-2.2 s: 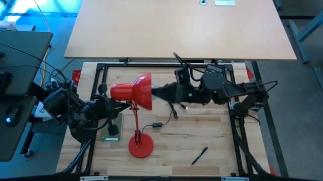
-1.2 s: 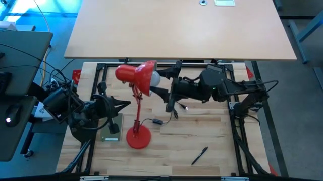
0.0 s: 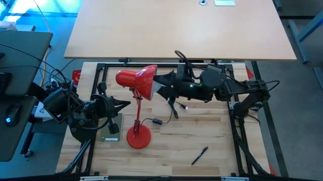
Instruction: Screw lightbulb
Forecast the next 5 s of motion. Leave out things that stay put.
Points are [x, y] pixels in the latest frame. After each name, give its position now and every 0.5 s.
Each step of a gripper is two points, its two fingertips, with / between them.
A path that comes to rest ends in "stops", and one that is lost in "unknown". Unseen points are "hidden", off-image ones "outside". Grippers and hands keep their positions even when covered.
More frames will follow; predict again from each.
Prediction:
robot's left gripper: [131, 102]/[131, 102] [131, 102]/[131, 102] [131, 102]/[131, 102] [131, 102]/[131, 102] [131, 102]/[131, 102] [131, 102]/[131, 102] [131, 102]/[131, 102] [131, 102]/[131, 102] [131, 104]/[131, 104] [129, 111]/[129, 111] [129, 111]/[129, 111]
robot's right gripper: [150, 80]/[150, 88] [149, 80]/[149, 85] [151, 77]/[150, 90] [151, 78]/[150, 86] [150, 79]/[149, 87] [150, 83]/[149, 91] [152, 89]/[151, 95] [167, 88]/[167, 90] [175, 95]/[176, 76] [164, 96]/[166, 83] [156, 94]/[158, 81]

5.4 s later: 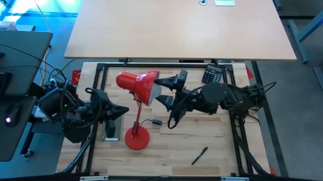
white lightbulb: [152, 88] [153, 88] [154, 87] [155, 87] [155, 90] [154, 92] [154, 91] [156, 88] [159, 86] stops
robot's left gripper: [129, 109]/[129, 109] [129, 108]/[129, 108] [129, 106]/[129, 106] [129, 104]/[129, 104] [127, 95]/[127, 95] [127, 95]/[127, 95] [127, 94]/[127, 94] [126, 81]/[126, 81] [123, 73]/[123, 73] [108, 60]/[108, 60] [109, 61]/[109, 61]
robot's right gripper: [153, 94]/[154, 81] [151, 92]/[152, 78] [151, 91]/[153, 79] [151, 92]/[157, 77] [151, 90]/[156, 83] [152, 89]/[152, 97] [153, 83]/[151, 95] [154, 83]/[154, 91] [158, 84]/[159, 89] stops

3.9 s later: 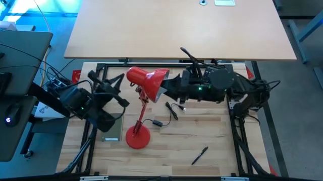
robot's left gripper: [124, 74]/[124, 74] [111, 63]/[111, 63] [107, 59]/[107, 59] [110, 61]/[110, 61] [110, 61]/[110, 61] [110, 61]/[110, 61] [111, 61]/[111, 61] [113, 62]/[113, 62] [115, 65]/[115, 65] stops
robot's right gripper: [158, 83]/[159, 88] [157, 81]/[159, 87] [156, 84]/[158, 90] [156, 84]/[158, 90] [155, 88]/[158, 96] [165, 86]/[167, 91] [173, 105]/[174, 88] [173, 102]/[174, 89] [166, 94]/[167, 83] [161, 93]/[160, 83] [157, 90]/[157, 80]

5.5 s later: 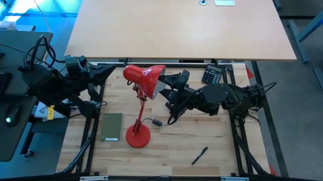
red desk lamp: [142, 101] [142, 101] [142, 101] [142, 106] [143, 115] [147, 116] stops
white lightbulb: [158, 82] [158, 83] [157, 82] [158, 83] [157, 85] [153, 89] [150, 91] stops
black power cord with switch: [168, 116] [168, 116] [168, 116] [167, 117] [165, 122] [167, 123] stops
robot's left gripper: [116, 65]/[116, 65] [116, 65]/[116, 65] [116, 66]/[116, 66] [117, 70]/[117, 70] [116, 69]/[116, 69] [114, 65]/[114, 65] [114, 65]/[114, 65] [117, 71]/[117, 71] [112, 80]/[112, 80] [122, 126]/[122, 126] [128, 146]/[128, 146]
robot's right gripper: [157, 88]/[157, 77] [157, 86]/[157, 76] [156, 86]/[158, 76] [155, 89]/[161, 76] [155, 84]/[162, 77] [160, 67]/[164, 67] [159, 70]/[164, 66] [161, 68]/[167, 63] [186, 78]/[191, 69] [191, 145]/[194, 138] [184, 162]/[184, 162]

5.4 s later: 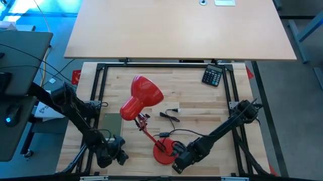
red desk lamp: [149, 116] [136, 104] [124, 92] [124, 85] [112, 102] [107, 111] [112, 104] [118, 97] [130, 90] [134, 93] [136, 96]
white lightbulb: [149, 90] [135, 76] [121, 61] [120, 48] [104, 72] [97, 86] [106, 76] [114, 65] [136, 57] [146, 61] [151, 65]
black power cord with switch: [169, 122] [166, 117] [163, 112] [163, 112] [163, 113] [162, 114] [160, 114] stops
robot's left gripper: [128, 158]/[128, 158] [130, 166]/[130, 166] [129, 166]/[129, 166] [127, 152]/[127, 152] [141, 143]/[141, 143] [143, 148]/[143, 148] [138, 152]/[138, 152] [136, 152]/[136, 152] [128, 143]/[128, 143] [126, 141]/[126, 141] [121, 142]/[121, 142]
robot's right gripper: [179, 161]/[179, 161] [171, 160]/[171, 160] [154, 147]/[154, 147] [158, 144]/[158, 144] [143, 136]/[143, 136] [145, 142]/[145, 142] [146, 145]/[146, 145] [152, 135]/[152, 135] [156, 132]/[156, 132] [161, 126]/[161, 126] [164, 111]/[164, 111]

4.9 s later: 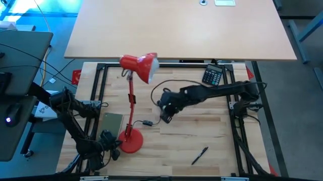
red desk lamp: [136, 96] [134, 95] [131, 95] [130, 95] [130, 94] [129, 94] [131, 95] [135, 96] stops
white lightbulb: [151, 65] [147, 64] [141, 62] [139, 62] [138, 61] [138, 61] [143, 63] [149, 66] stops
robot's right gripper: [165, 113]/[165, 113] [165, 98]/[165, 98] [165, 85]/[166, 85] [157, 60]/[158, 65] [157, 60]/[156, 67] [156, 63]/[156, 69] [156, 68]/[156, 73] [155, 73]/[156, 80] [157, 68]/[157, 73] [158, 61]/[157, 69] [158, 59]/[156, 67]

